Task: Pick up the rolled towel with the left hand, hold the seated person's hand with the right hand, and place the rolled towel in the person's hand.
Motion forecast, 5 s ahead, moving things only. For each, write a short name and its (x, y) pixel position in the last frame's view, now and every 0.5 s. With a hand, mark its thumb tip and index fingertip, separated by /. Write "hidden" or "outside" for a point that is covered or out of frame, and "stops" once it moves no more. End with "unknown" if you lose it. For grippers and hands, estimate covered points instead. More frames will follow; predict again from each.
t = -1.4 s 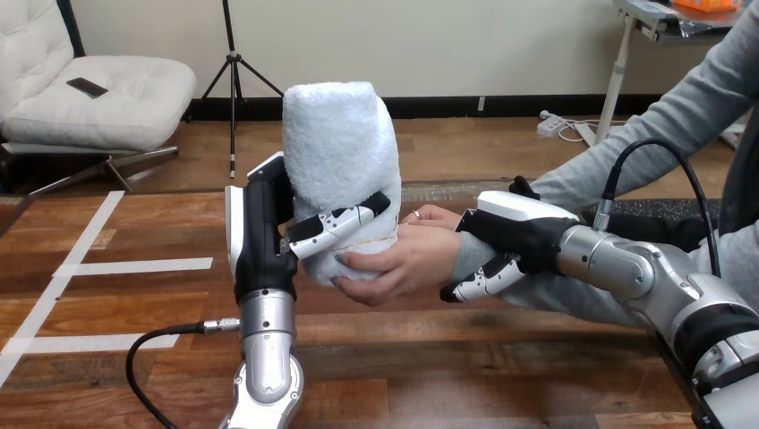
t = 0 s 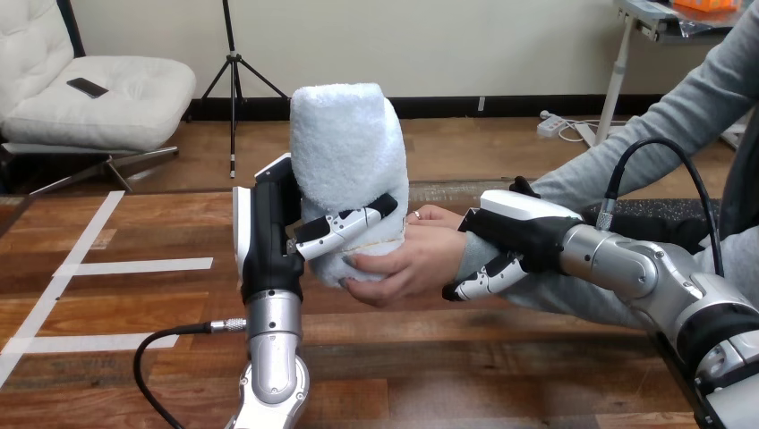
rolled white towel: (349, 185) (352, 185) (353, 185) (353, 185) (353, 183) (354, 172) (357, 155) (359, 145) (355, 148) (349, 155) (347, 162)
left robot hand: (393, 200)/(330, 154) (396, 200)/(333, 154) (397, 200)/(334, 154) (397, 200)/(334, 154) (395, 199)/(332, 155) (389, 189)/(328, 150) (374, 174)/(326, 143) (347, 163)/(322, 133) (323, 169)/(315, 132) (304, 185)/(305, 137) (288, 200)/(299, 141)
right robot hand: (446, 294)/(460, 233) (446, 293)/(461, 232) (446, 293)/(461, 232) (445, 292)/(461, 231) (445, 289)/(462, 229) (447, 285)/(464, 227) (444, 279)/(460, 222) (438, 274)/(456, 215) (428, 264)/(451, 207) (425, 245)/(440, 201) (429, 222)/(433, 184)
human hand on the left: (346, 258)/(342, 281) (350, 260)/(345, 281) (351, 260)/(346, 281) (351, 260)/(346, 281) (350, 258)/(346, 279) (352, 249)/(347, 269) (350, 232)/(342, 253) (350, 224)/(342, 246) (348, 232)/(342, 250) (347, 243)/(342, 259) (350, 251)/(345, 267)

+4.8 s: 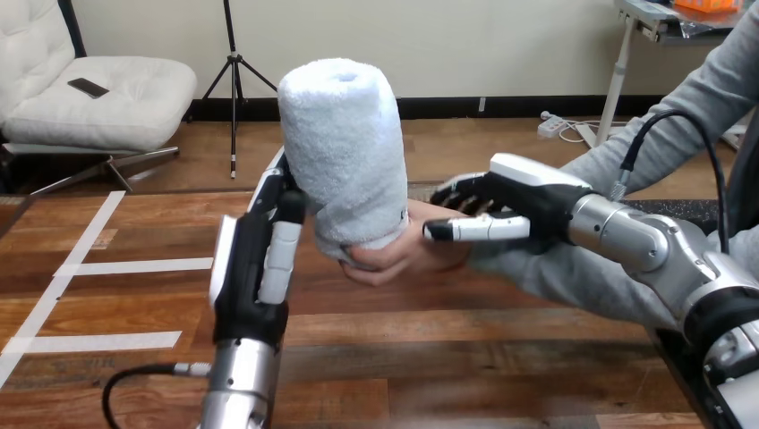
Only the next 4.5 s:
rolled white towel: (345, 160) (352, 167) (366, 167) (380, 167) (390, 172) (398, 178) (402, 185) (402, 198) (402, 214) (409, 220)
left robot hand: (292, 193)/(300, 140) (280, 217)/(292, 154) (261, 242)/(287, 178) (254, 257)/(287, 195) (257, 265)/(289, 207) (258, 269)/(289, 208) (258, 267)/(291, 198) (269, 267)/(303, 194) (280, 266)/(311, 191) (279, 265)/(309, 190)
right robot hand: (426, 231)/(432, 198) (441, 221)/(437, 177) (474, 225)/(454, 177) (506, 237)/(466, 178) (530, 251)/(471, 175) (559, 257)/(476, 168) (582, 265)/(478, 175) (578, 287)/(473, 205) (566, 296)/(464, 215) (563, 295)/(456, 217)
human hand on the left: (347, 249)/(342, 264) (354, 257)/(348, 271) (361, 255)/(353, 270) (367, 252)/(359, 269) (373, 253)/(364, 270) (379, 257)/(370, 273) (383, 265)/(375, 278) (384, 277)/(377, 291) (385, 288)/(379, 304) (387, 289)/(380, 305)
human hand on the right: outside (433, 210)/(404, 225) (433, 210)/(407, 227) (436, 211)/(411, 229) (441, 213)/(415, 232) (446, 215)/(420, 235) (452, 217)/(425, 240) (452, 218)/(427, 244) (453, 217)/(430, 249) (460, 218)/(435, 251)

